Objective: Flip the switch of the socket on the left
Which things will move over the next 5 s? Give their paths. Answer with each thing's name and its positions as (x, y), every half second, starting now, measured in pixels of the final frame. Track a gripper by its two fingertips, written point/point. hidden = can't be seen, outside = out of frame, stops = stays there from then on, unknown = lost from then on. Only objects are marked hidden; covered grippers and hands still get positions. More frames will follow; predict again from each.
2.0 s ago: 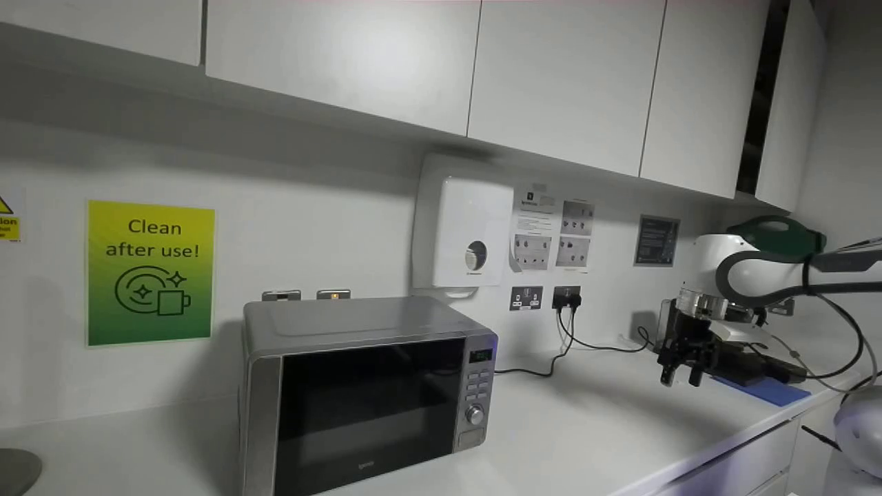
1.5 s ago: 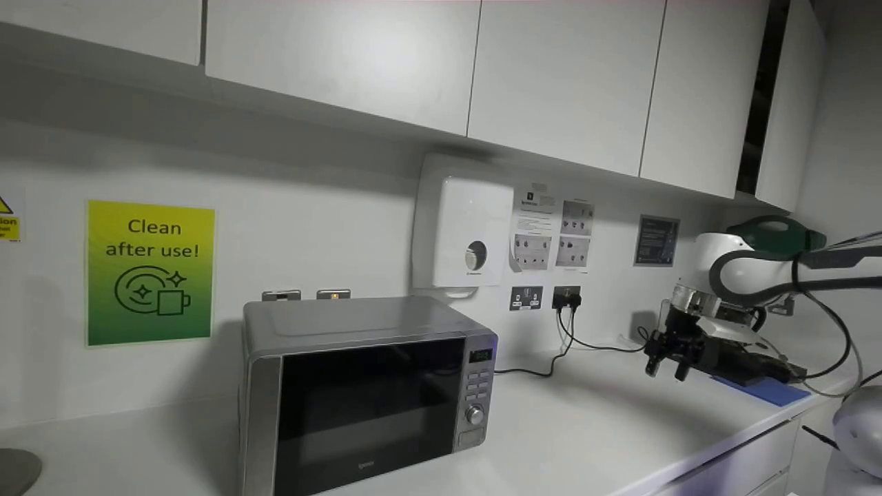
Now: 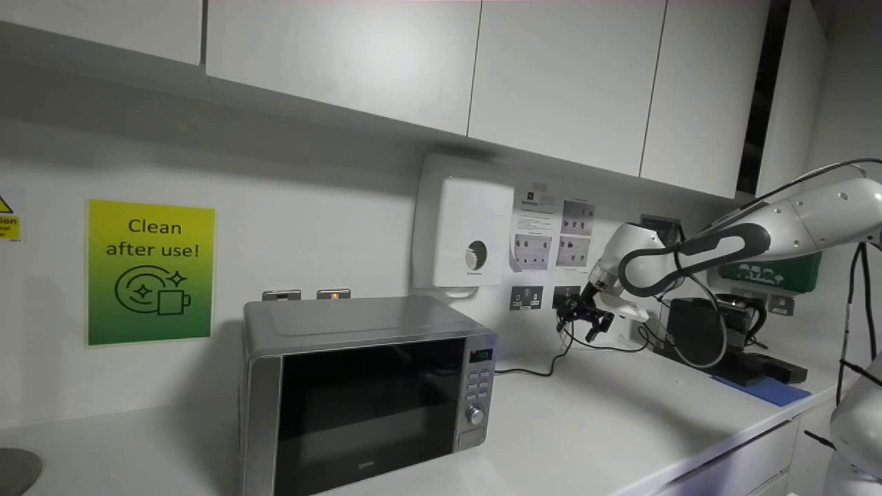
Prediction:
gripper: (585, 340)/(559, 332) (569, 319)/(543, 310) (569, 315)/(544, 306) (565, 312)/(541, 305) (564, 310)/(540, 307) (565, 321)/(541, 316) (564, 330)/(541, 326) (559, 318)/(538, 314) (556, 307)/(536, 304) stops

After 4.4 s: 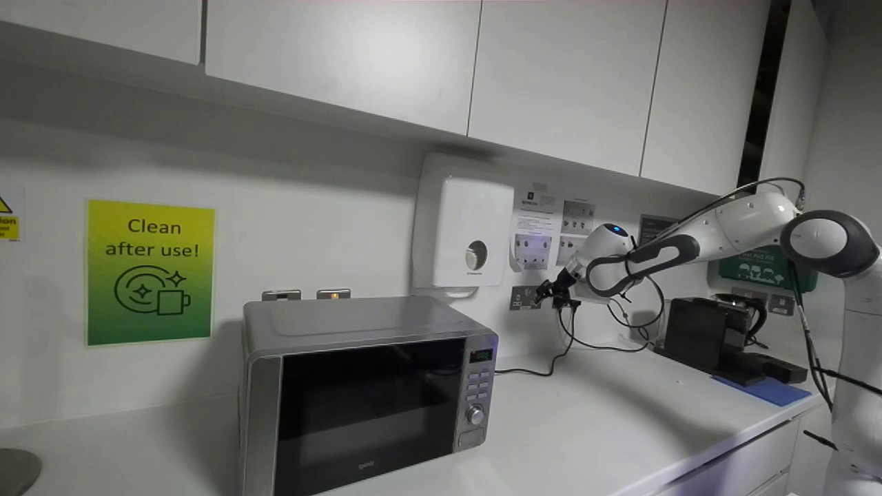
gripper: (556, 307)/(536, 304) (556, 307)/(536, 304) (556, 307)/(536, 304) (556, 307)/(536, 304) (548, 309)/(539, 308) (537, 305)/(536, 305) (529, 298)/(529, 298) stops

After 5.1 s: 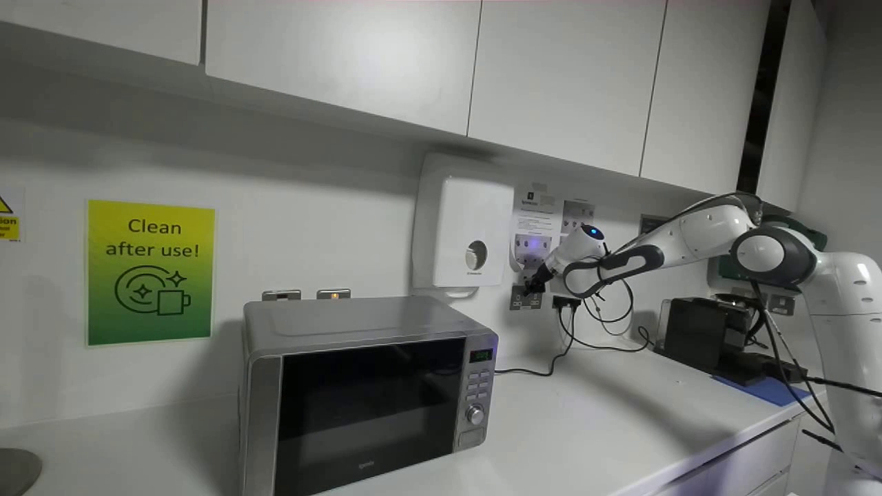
gripper: (525, 296)/(525, 296) (525, 299)/(525, 299) (527, 302)/(527, 302) (533, 309)/(533, 309) (544, 314)/(543, 314) (561, 321)/(561, 321) (581, 322)/(581, 322) (599, 323)/(599, 323) (610, 323)/(610, 324) (620, 324)/(620, 324) (630, 326)/(630, 326)

